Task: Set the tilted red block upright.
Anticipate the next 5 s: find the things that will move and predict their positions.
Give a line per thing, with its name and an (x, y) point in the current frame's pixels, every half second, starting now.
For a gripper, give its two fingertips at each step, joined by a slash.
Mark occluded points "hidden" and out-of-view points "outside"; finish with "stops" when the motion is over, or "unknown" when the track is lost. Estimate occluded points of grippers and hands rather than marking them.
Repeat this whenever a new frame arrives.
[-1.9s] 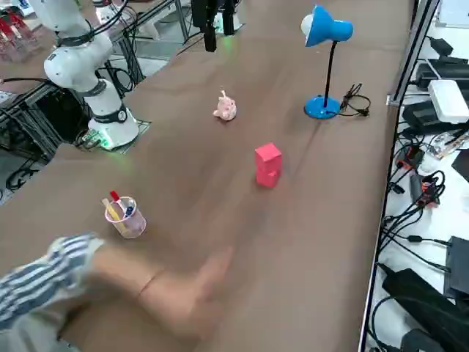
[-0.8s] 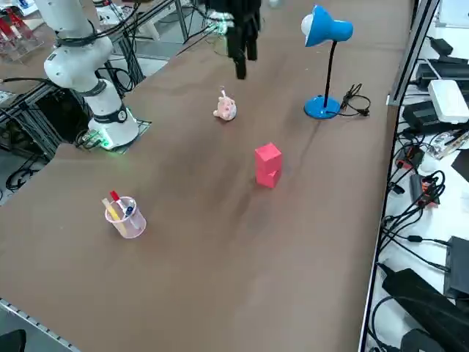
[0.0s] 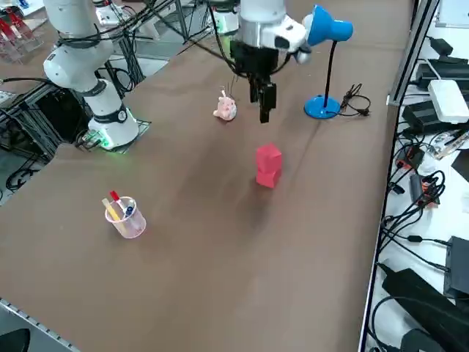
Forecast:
gripper: (264, 122)/(254, 102) (275, 141)/(259, 122) (284, 150)/(268, 134) (283, 155)/(267, 139) (282, 157)/(266, 140) (280, 159)/(265, 142) (279, 162)/(263, 145) (278, 164)/(263, 147) (276, 166)/(264, 151) (271, 168)/(264, 154) (265, 158)/(266, 143)

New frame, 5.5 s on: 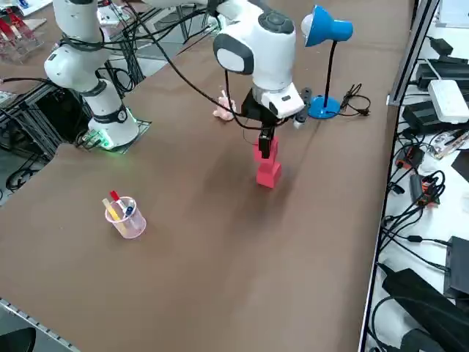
red block: (265, 150) (269, 152) (271, 155) (270, 157) stops
gripper: (266, 157)/(270, 141) (268, 162)/(274, 147) (269, 161)/(277, 146) (267, 163)/(276, 149) (267, 164)/(276, 150) (266, 165)/(275, 151) (266, 166)/(275, 152) (266, 167)/(275, 153) (265, 168)/(276, 150) (265, 168)/(277, 148) (270, 161)/(281, 141)

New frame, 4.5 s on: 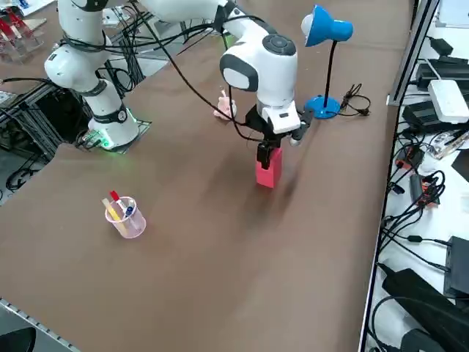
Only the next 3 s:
gripper: (265, 168)/(277, 148) (270, 161)/(281, 141) (273, 146)/(285, 125) (276, 104)/(287, 83) (248, 64)/(262, 44) (224, 45)/(241, 28) (212, 39)/(229, 22)

